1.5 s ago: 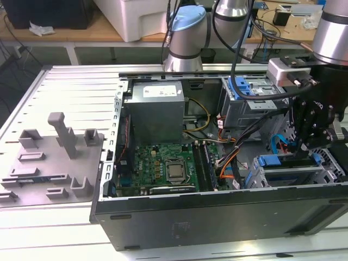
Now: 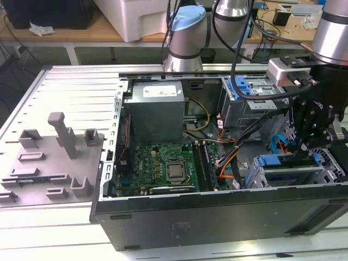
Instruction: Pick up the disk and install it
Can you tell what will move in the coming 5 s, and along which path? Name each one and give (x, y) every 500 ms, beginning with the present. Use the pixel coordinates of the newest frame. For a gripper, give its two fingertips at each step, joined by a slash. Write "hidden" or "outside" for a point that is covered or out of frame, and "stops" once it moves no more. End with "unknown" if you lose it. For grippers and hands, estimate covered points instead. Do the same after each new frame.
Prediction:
gripper: (298, 152)/(300, 155) (298, 152)/(300, 155) (298, 152)/(300, 155) (296, 147)/(304, 157) (298, 145)/(305, 155) (299, 143)/(307, 153) (301, 140)/(308, 151) stops

